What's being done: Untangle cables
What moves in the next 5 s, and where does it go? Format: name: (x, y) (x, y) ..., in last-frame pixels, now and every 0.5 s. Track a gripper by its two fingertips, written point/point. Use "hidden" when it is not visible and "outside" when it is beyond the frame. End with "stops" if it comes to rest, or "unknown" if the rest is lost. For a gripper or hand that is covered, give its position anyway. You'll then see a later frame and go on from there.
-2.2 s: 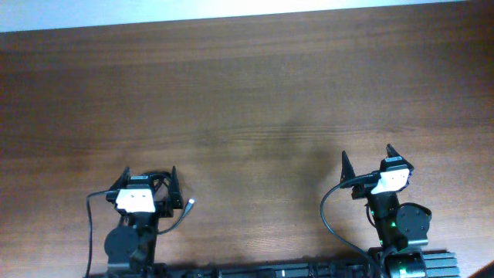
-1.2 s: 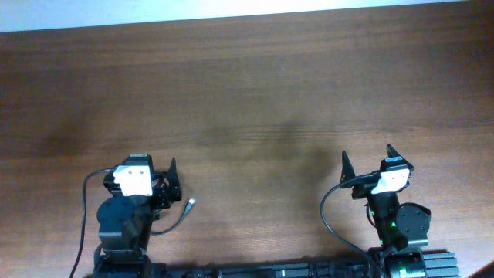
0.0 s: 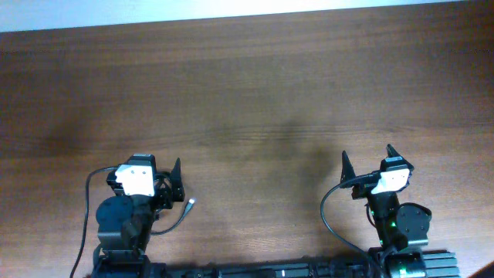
robot's left gripper: (135, 158)/(178, 160) (135, 157)/(178, 159) (137, 153)/(180, 155) (138, 152)/(180, 155) (138, 152)/(180, 155) (138, 152)/(180, 156) (138, 152)/(180, 155) (137, 152)/(180, 155) (139, 145)/(181, 150) (142, 137)/(183, 143) (145, 135)/(187, 143)

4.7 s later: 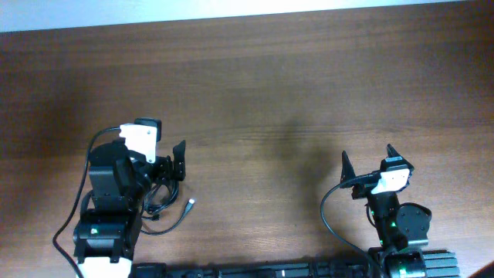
robot's left gripper: (143, 137)/(184, 143) (148, 135)/(189, 144) (147, 134)/(189, 145) (147, 135)/(189, 145) (154, 126)/(194, 137) (155, 125)/(195, 136) (156, 126)/(195, 138) (173, 125)/(207, 140) (143, 148)/(182, 154) (105, 156)/(149, 159) (111, 176)/(150, 187)

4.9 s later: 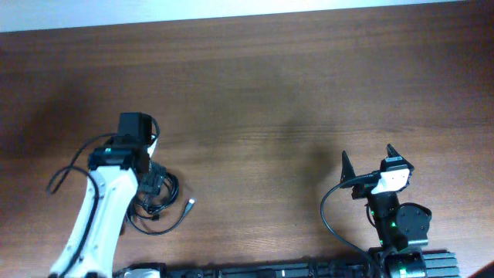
tangled black cable bundle: (157, 201) (157, 201) (157, 201) (157, 201) (160, 203) (162, 205) (163, 204) (165, 204) (173, 194) (220, 127) (245, 140)
robot's left gripper: (109, 173)/(149, 183) (112, 175)/(151, 186) (112, 176)/(151, 187) (115, 176)/(153, 187) (124, 175)/(161, 188) (156, 156)/(189, 174) (168, 177)/(198, 198) (154, 193)/(182, 214) (176, 189)/(176, 189) (214, 121)/(215, 121) (231, 129)/(256, 145)

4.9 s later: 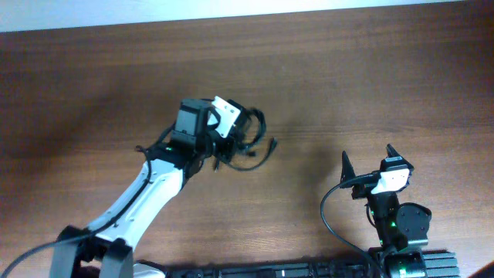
tangled black cable bundle: (245, 139) (249, 143) (249, 144) (249, 144) (249, 144) (254, 145) (257, 146) (257, 146) (257, 146) (242, 155) (241, 144)
robot's left gripper: (235, 130)/(244, 136) (224, 125)/(255, 140) (203, 135)/(238, 142) (204, 138)/(238, 145) (210, 150)/(243, 157) (237, 141)/(265, 151) (217, 132)/(250, 139) (211, 138)/(243, 145) (216, 134)/(248, 142) (196, 142)/(229, 150) (220, 136)/(220, 136)
robot's right gripper: (345, 152)/(386, 146) (345, 152)/(386, 146) (345, 152)/(386, 146) (345, 152)/(386, 146) (340, 157)/(377, 152) (347, 163)/(387, 155) (346, 157)/(386, 150) (332, 136)/(368, 130) (327, 136)/(361, 132) (327, 136)/(361, 132) (330, 139)/(356, 136)

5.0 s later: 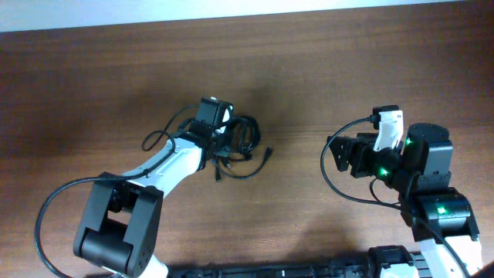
tangled black cable bundle: (241, 144) (255, 125) (274, 126) (293, 147) (298, 148) (299, 137) (301, 137) (309, 123) (309, 120) (307, 120) (305, 121)
robot's left gripper: (220, 136)/(220, 136) (236, 108)/(236, 108) (254, 109)/(254, 109) (281, 130)/(281, 131) (283, 129)/(283, 130) (282, 114)/(282, 115) (273, 96)/(290, 136) (268, 106)/(285, 157) (271, 118)/(284, 170) (274, 121)/(287, 173) (283, 126)/(293, 179)
robot's right gripper: (330, 139)/(356, 136) (320, 159)/(346, 154) (318, 152)/(342, 139) (311, 156)/(327, 137) (316, 149)/(317, 149) (315, 151)/(316, 149) (317, 149)/(317, 149) (327, 135)/(327, 135) (326, 131)/(326, 131) (324, 131)/(325, 131) (322, 131)/(322, 131)

